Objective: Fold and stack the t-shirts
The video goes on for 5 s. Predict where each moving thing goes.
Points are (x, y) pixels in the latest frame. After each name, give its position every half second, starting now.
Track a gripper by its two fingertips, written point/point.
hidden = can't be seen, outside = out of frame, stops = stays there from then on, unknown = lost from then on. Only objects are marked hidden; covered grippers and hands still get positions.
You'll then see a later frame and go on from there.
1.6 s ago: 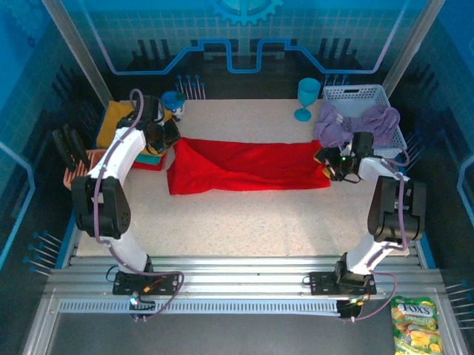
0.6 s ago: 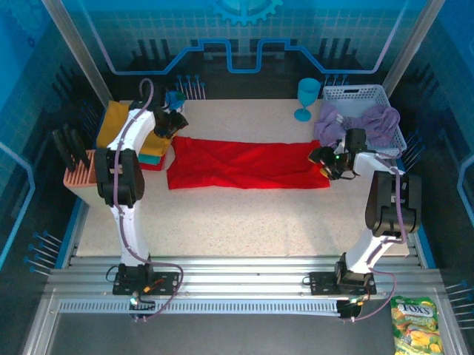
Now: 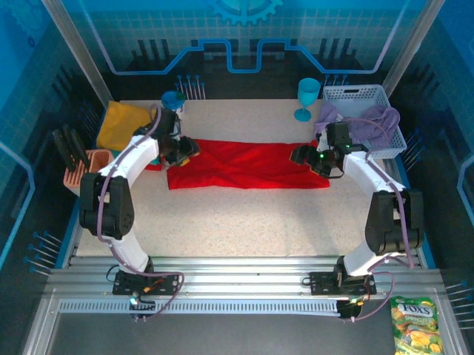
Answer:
robot's left gripper: (189, 160)/(197, 154) (198, 170)/(204, 165) (200, 170)/(205, 166) (198, 172)/(203, 168) (197, 164)/(203, 160) (192, 168)/(199, 164) (192, 170)/(200, 165) (196, 167)/(198, 166) (199, 155)/(200, 155) (209, 143)/(209, 143) (216, 139)/(221, 136)
robot's right gripper: (293, 160)/(310, 169) (278, 169)/(296, 177) (269, 172)/(287, 179) (268, 155)/(286, 163) (273, 150)/(291, 158) (278, 156)/(296, 164) (282, 156)/(300, 165) (283, 156)/(301, 164) (284, 155)/(302, 164) (285, 157)/(303, 166) (285, 159)/(303, 169)

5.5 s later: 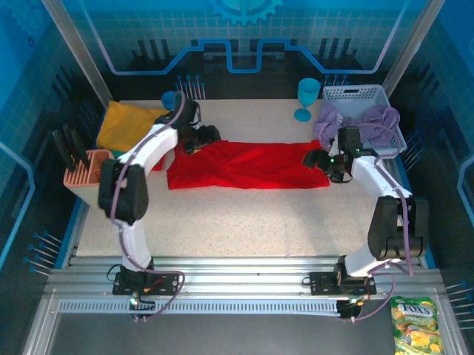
red t-shirt: (246, 163) (246, 162) (247, 160) (253, 164) (252, 171) stops
robot's left gripper: (200, 149)/(216, 141) (194, 167)/(207, 158) (199, 161)/(211, 153) (213, 148)/(225, 143) (227, 140)/(239, 135) (212, 135)/(224, 129) (201, 149)/(211, 143) (195, 143)/(201, 138) (199, 134)/(201, 132) (201, 124)/(202, 123) (202, 124)/(203, 123)
robot's right gripper: (306, 164)/(324, 174) (291, 150)/(310, 157) (288, 155)/(305, 163) (284, 176)/(302, 185) (252, 198)/(271, 205) (266, 194)/(287, 204) (274, 187)/(295, 191) (300, 210)/(318, 217) (302, 212)/(308, 215) (306, 214)/(306, 214) (309, 215)/(310, 215)

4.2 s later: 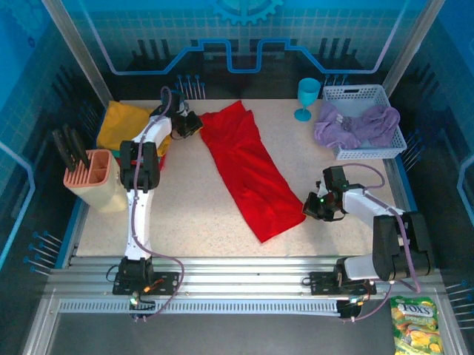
red t-shirt: (250, 172) (253, 172) (255, 173) (257, 173) (258, 174) (258, 174) (258, 174) (258, 174) (256, 174) (249, 177) (241, 180)
robot's left gripper: (200, 128)/(201, 127) (201, 126)/(202, 125) (201, 124)/(206, 119) (203, 134)/(211, 127) (222, 173)/(232, 166) (245, 219)/(256, 214) (257, 241)/(266, 238) (256, 244)/(264, 240) (255, 236)/(255, 236) (234, 238)/(234, 238) (211, 242)/(211, 242)
robot's right gripper: (305, 212)/(305, 213) (306, 214)/(307, 215) (309, 217)/(310, 218) (309, 222)/(312, 223) (302, 209)/(320, 220) (300, 200)/(319, 211) (299, 188)/(317, 198) (299, 187)/(317, 197) (299, 195)/(317, 205) (299, 197)/(317, 206) (282, 201)/(301, 207)

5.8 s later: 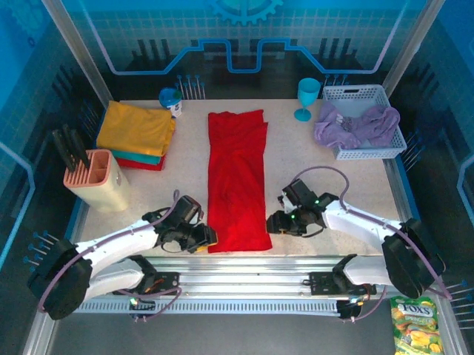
red t-shirt: (238, 181) (238, 181) (238, 181) (238, 181) (237, 181) (237, 180) (237, 174) (237, 166) (237, 158) (237, 155) (236, 153)
robot's left gripper: (207, 247)/(215, 243) (205, 248)/(214, 244) (205, 250)/(213, 247) (210, 249)/(215, 247) (211, 249)/(214, 248) (212, 248)/(213, 247) (214, 236)/(214, 236) (216, 202)/(216, 202) (218, 173)/(219, 173) (214, 163)/(214, 162) (214, 160)/(215, 159)
robot's right gripper: (269, 230)/(281, 232) (267, 244)/(277, 245) (266, 244)/(276, 246) (268, 244)/(275, 245) (259, 240)/(264, 241) (261, 240)/(264, 240) (265, 237)/(265, 238) (257, 199)/(257, 199) (260, 176)/(260, 176) (258, 164)/(258, 164) (257, 160)/(258, 160)

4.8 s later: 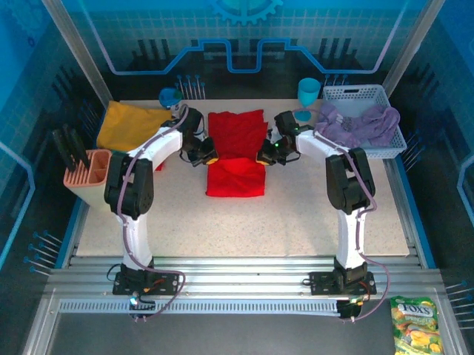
robot's left gripper: (215, 161)/(215, 160) (211, 157)/(215, 155) (206, 146)/(216, 139) (220, 165)/(228, 157) (212, 174)/(221, 166) (205, 182)/(216, 174) (205, 193)/(215, 187) (208, 195)/(216, 188) (210, 193)/(217, 187) (214, 190)/(219, 186) (218, 182)/(218, 182)
robot's right gripper: (258, 162)/(258, 162) (255, 157)/(258, 159) (248, 143)/(265, 152) (233, 169)/(249, 178) (238, 175)/(253, 183) (255, 163)/(273, 169) (262, 187)/(277, 192) (258, 187)/(272, 193) (254, 185)/(268, 191) (251, 182)/(264, 188) (252, 184)/(268, 190)

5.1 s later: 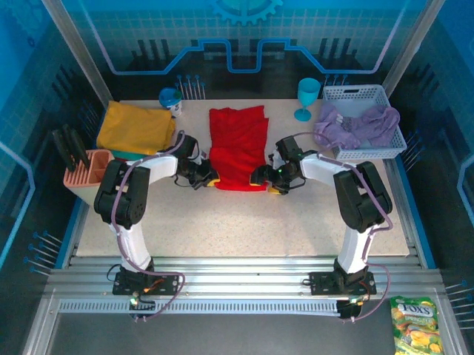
red t-shirt: (238, 149) (238, 148) (238, 148) (237, 149) (236, 153) (237, 176) (237, 189) (237, 177) (236, 173) (236, 171) (236, 166)
robot's left gripper: (218, 181)/(219, 181) (221, 177)/(221, 176) (221, 172)/(222, 172) (221, 176)/(221, 176) (218, 186)/(218, 186) (218, 218)/(219, 217) (211, 226)/(211, 226) (211, 195)/(212, 195) (214, 169)/(214, 168) (216, 158)/(217, 158) (213, 151)/(217, 146)
robot's right gripper: (252, 184)/(268, 191) (252, 183)/(267, 194) (250, 181)/(262, 192) (255, 186)/(261, 191) (263, 189)/(263, 189) (268, 208)/(269, 209) (268, 219)/(268, 219) (263, 190)/(264, 190) (258, 170)/(258, 170) (257, 166)/(257, 166) (252, 153)/(258, 156)

